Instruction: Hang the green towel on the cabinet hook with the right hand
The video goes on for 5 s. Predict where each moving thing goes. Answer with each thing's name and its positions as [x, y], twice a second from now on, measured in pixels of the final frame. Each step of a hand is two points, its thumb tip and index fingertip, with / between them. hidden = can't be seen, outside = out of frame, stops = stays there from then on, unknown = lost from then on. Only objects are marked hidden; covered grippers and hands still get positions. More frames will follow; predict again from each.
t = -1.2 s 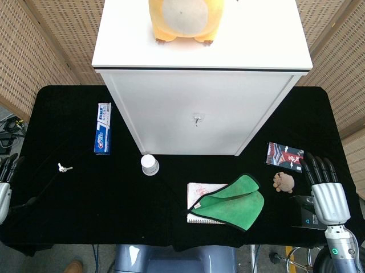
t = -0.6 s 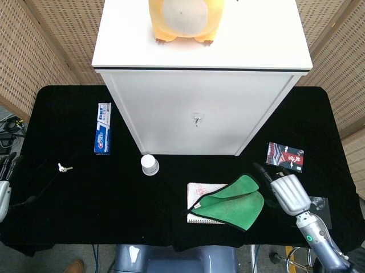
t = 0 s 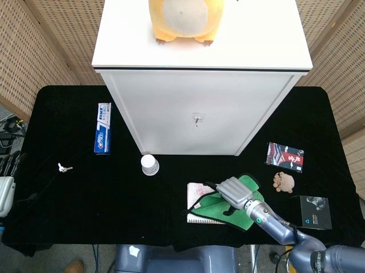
green towel with black trim: [232, 204] [232, 204] [232, 204] [234, 202] [230, 195] [226, 180] [227, 171] [225, 168] [221, 166] [219, 165] [217, 164]
right robot hand: [224, 213]/[204, 184] [217, 219]/[198, 193] [219, 220]/[203, 198] [219, 216]/[210, 202] [220, 201]/[214, 188] [229, 178]/[225, 163] [232, 168]/[231, 153] [228, 164]/[229, 150] [223, 160]/[225, 147] [220, 158]/[223, 144] [218, 156]/[220, 142]

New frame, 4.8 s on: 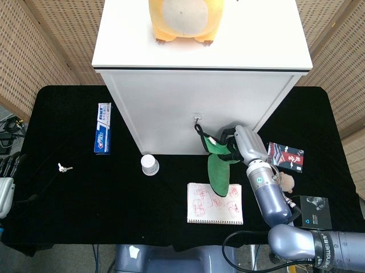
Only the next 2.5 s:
green towel with black trim: [218, 164] [216, 164] [217, 165] [204, 159] stops
right robot hand: [219, 156]/[221, 143] [217, 156]/[220, 143] [217, 158]/[220, 144] [215, 163]/[218, 146] [226, 169]/[229, 152] [269, 176]/[264, 147]

